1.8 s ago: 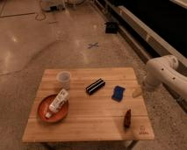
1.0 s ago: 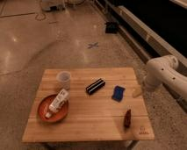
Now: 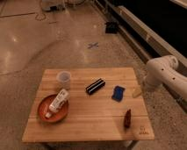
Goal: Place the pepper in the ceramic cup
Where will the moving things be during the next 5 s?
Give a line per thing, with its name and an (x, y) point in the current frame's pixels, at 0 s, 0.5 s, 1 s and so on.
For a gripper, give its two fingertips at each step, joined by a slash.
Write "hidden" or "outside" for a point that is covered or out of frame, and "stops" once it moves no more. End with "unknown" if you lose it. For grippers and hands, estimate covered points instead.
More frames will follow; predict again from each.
robot's right gripper: (150, 93)/(131, 96) (149, 93)/(131, 97) (145, 94)/(135, 96) (142, 95)/(132, 97) (142, 96)/(132, 98) (141, 96)/(130, 99) (143, 97)/(132, 99) (139, 96)/(129, 99) (140, 97)/(129, 99) (142, 96)/(131, 99) (138, 97)/(128, 99)

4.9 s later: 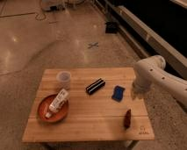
robot's right gripper: (138, 97)/(127, 99) (139, 98)/(128, 101) (137, 100)/(127, 102) (138, 102)/(127, 104) (138, 103)/(127, 105) (137, 105)/(127, 108) (135, 101)/(125, 103) (136, 105)/(126, 108) (134, 106)/(124, 108) (134, 106)/(125, 108) (138, 107)/(121, 111)

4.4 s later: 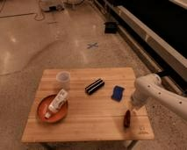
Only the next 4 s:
dark red pepper: (127, 119) (127, 118) (127, 117) (127, 116) (127, 115) (127, 114) (127, 113) (127, 112) (127, 111)
robot's right gripper: (134, 106)/(125, 109) (138, 106)/(122, 110) (138, 110)/(121, 114) (136, 115)/(119, 120) (129, 118)/(123, 120) (129, 118)/(122, 120) (130, 116)/(122, 119) (127, 113)/(120, 116) (125, 111)/(118, 114)

